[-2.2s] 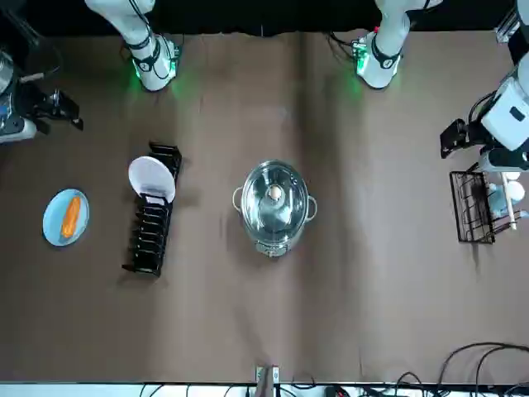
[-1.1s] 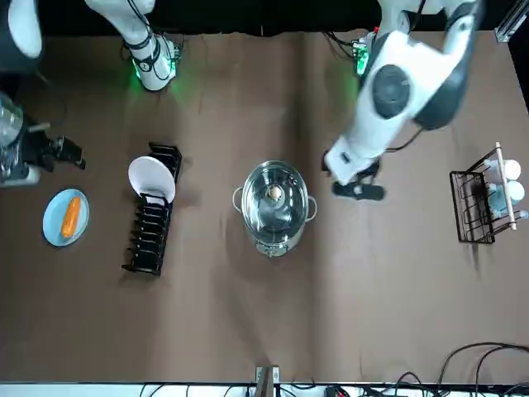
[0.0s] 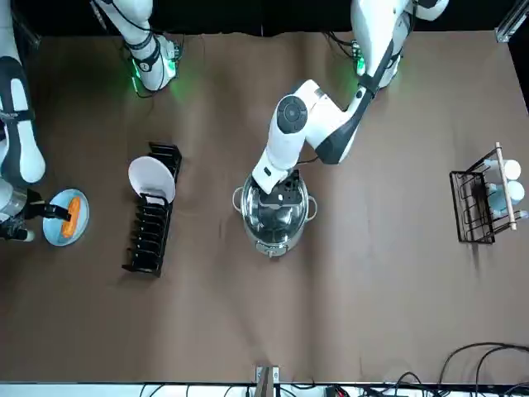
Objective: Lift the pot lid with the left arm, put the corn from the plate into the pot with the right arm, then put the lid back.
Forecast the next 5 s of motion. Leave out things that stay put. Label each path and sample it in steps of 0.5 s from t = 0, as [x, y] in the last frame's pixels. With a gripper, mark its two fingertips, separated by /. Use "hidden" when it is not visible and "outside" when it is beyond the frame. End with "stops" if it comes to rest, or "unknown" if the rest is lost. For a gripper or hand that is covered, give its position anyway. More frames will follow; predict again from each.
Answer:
glass pot lid: [274, 200] [274, 200] [274, 202] [298, 207] [357, 210] [391, 212] [394, 217] [396, 222] [395, 223] [394, 224] [388, 225]
orange corn cob: [71, 216] [71, 216] [71, 215] [67, 213] [79, 203] [128, 188] [200, 174] [262, 169] [275, 194] [275, 205] [277, 206]
left gripper: [69, 217]/[41, 226] [75, 214]/[54, 222] [76, 213]/[59, 218] [73, 210]/[58, 213] [86, 198]/[70, 201] [136, 184]/[120, 186] [209, 172]/[192, 172] [271, 168]/[254, 166] [283, 192]/[267, 191] [283, 205]/[268, 204] [286, 206]/[269, 205]
right gripper: [263, 194]/[288, 195] [266, 194]/[285, 196] [268, 196]/[282, 198] [294, 201]/[306, 203] [353, 205]/[366, 209] [387, 208]/[401, 213] [390, 214]/[403, 219] [392, 219]/[405, 224] [391, 220]/[405, 225] [390, 221]/[403, 226] [384, 221]/[397, 226]

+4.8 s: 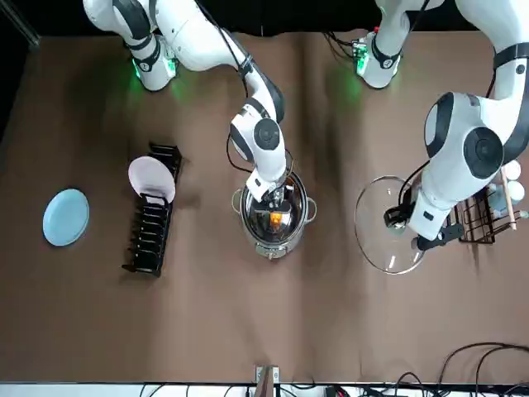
glass pot lid: [392, 225] [382, 224] [367, 220] [348, 215] [325, 210] [301, 206] [278, 202] stops
left gripper: [285, 206]/[269, 204] [286, 207]/[269, 205] [291, 205]/[264, 203] [288, 195]/[258, 193] [242, 196]/[210, 194] [181, 195]/[148, 194] [103, 175]/[74, 178] [91, 149]/[63, 152] [89, 143]/[54, 145] [83, 142]/[47, 141] [85, 142]/[49, 141]
right gripper: [388, 222]/[401, 227] [378, 220]/[391, 225] [363, 215]/[376, 220] [343, 209]/[356, 214] [319, 203]/[333, 208] [295, 198]/[308, 202] [272, 193]/[284, 196] [268, 195]/[280, 197] stops

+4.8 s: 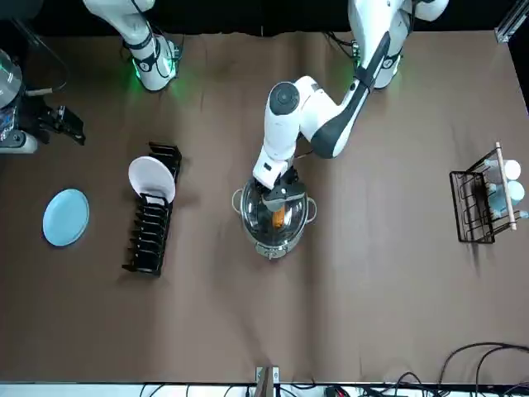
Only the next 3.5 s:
left gripper: [83, 144]/[48, 143] [87, 139]/[51, 137] [86, 135]/[50, 133] [82, 141]/[48, 141] [79, 147]/[45, 148] [67, 143]/[33, 143] [56, 138]/[20, 139] [48, 135]/[12, 136]
right gripper: [269, 197]/[281, 199] [266, 196]/[285, 199] [262, 195]/[288, 199] [314, 191]/[343, 195] [367, 187]/[397, 191] [393, 171]/[426, 175] [418, 156]/[454, 159] [436, 146]/[474, 148]

